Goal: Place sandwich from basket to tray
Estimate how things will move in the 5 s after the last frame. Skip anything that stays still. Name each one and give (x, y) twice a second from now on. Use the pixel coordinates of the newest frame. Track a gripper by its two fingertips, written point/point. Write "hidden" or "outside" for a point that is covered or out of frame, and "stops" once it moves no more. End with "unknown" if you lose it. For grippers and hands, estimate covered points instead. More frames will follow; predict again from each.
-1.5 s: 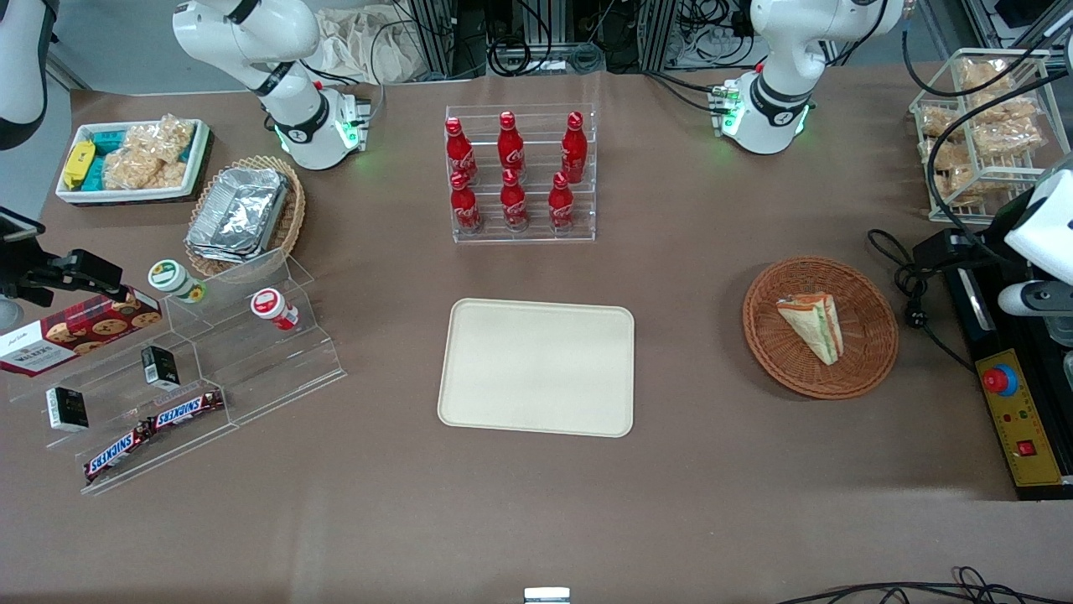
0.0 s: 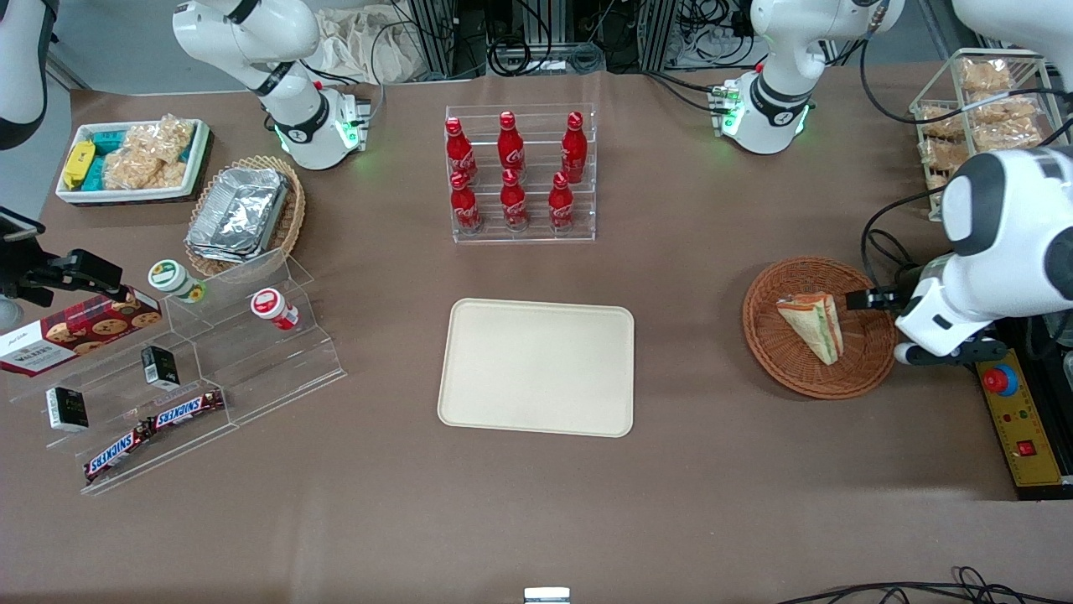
wrapped triangular sandwich: (813, 324) (813, 324) (813, 324) (813, 324) (818, 327) (859, 321) (749, 333) hidden hidden hidden hidden
gripper: (853, 306)/(908, 301) (820, 327)/(865, 312) (810, 338)/(849, 319) (807, 334)/(841, 318) (819, 334)/(832, 328) (862, 327)/(871, 323) (749, 335)/(758, 333) (661, 360)/(669, 359) (612, 368)/(620, 368) (599, 369)/(613, 370) (598, 363)/(644, 363)

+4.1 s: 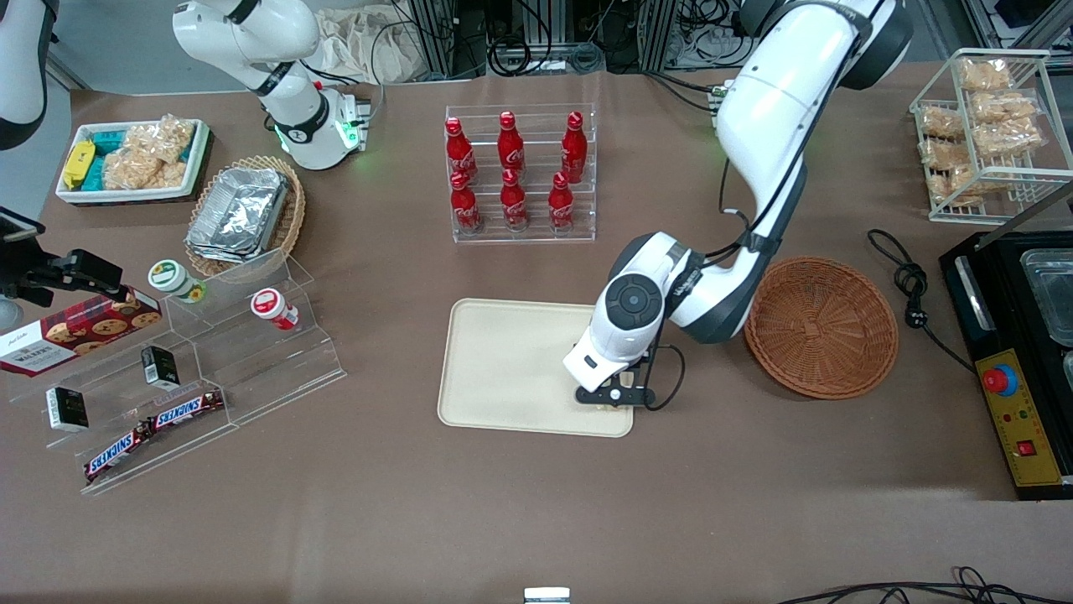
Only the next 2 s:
gripper: (603, 370)/(611, 370) (596, 369)/(618, 370) (604, 361)/(653, 360) (694, 348)/(754, 343) (818, 306)/(889, 303)

